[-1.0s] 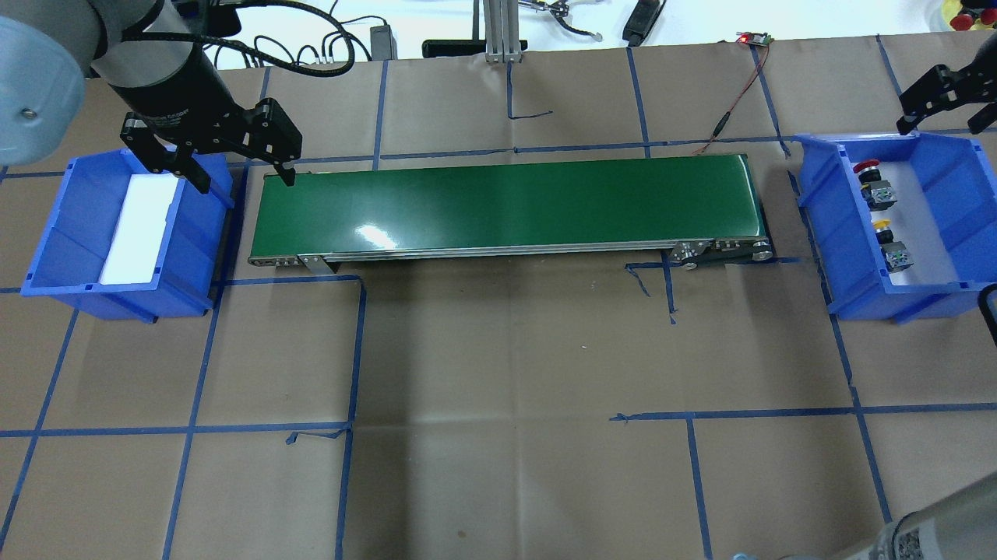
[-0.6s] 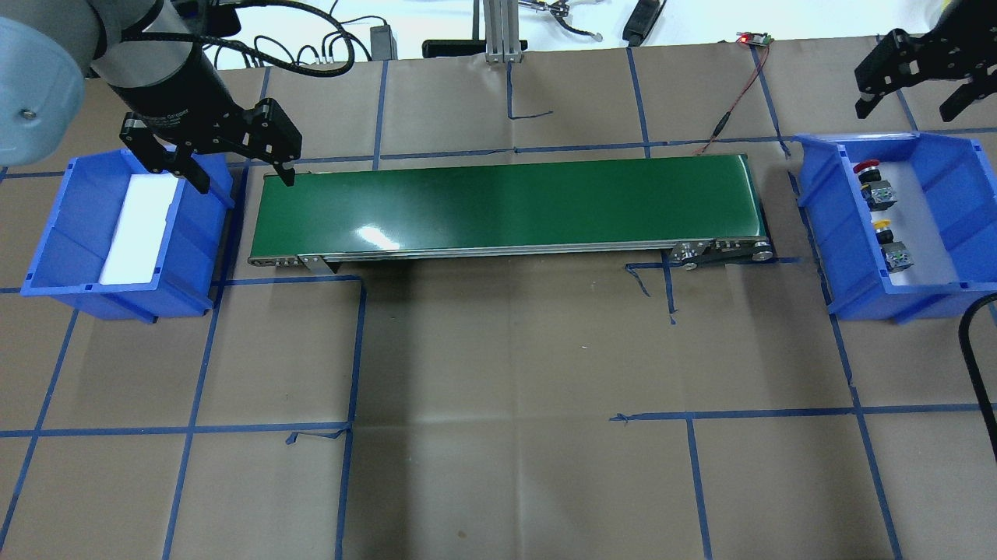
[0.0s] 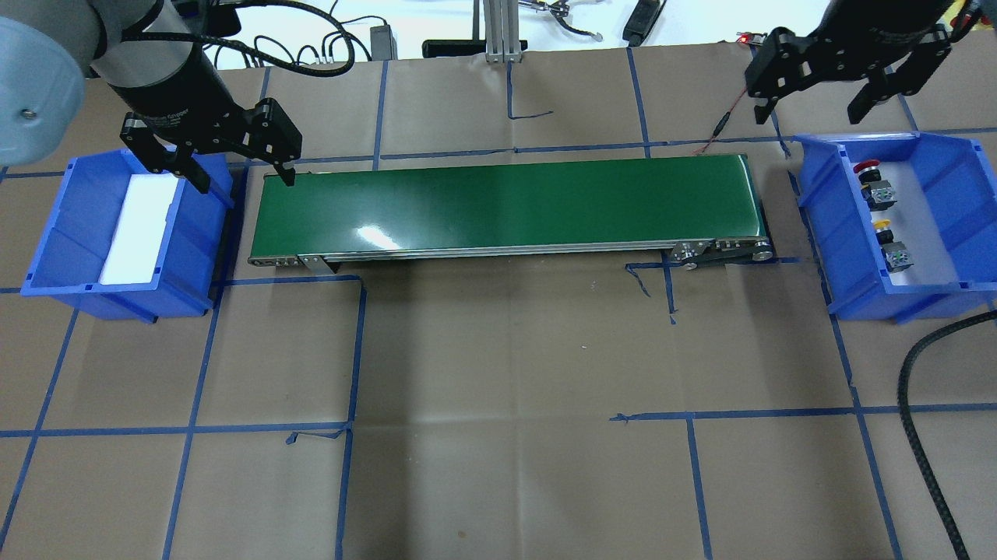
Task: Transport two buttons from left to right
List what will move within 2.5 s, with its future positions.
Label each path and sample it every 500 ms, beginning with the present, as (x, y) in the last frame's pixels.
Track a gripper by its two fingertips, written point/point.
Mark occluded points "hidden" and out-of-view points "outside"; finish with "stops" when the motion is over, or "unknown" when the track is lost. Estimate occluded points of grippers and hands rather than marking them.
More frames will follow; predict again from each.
robot's right gripper: (731, 135)/(819, 135) (669, 184)/(755, 184) (655, 189)/(740, 188) stops

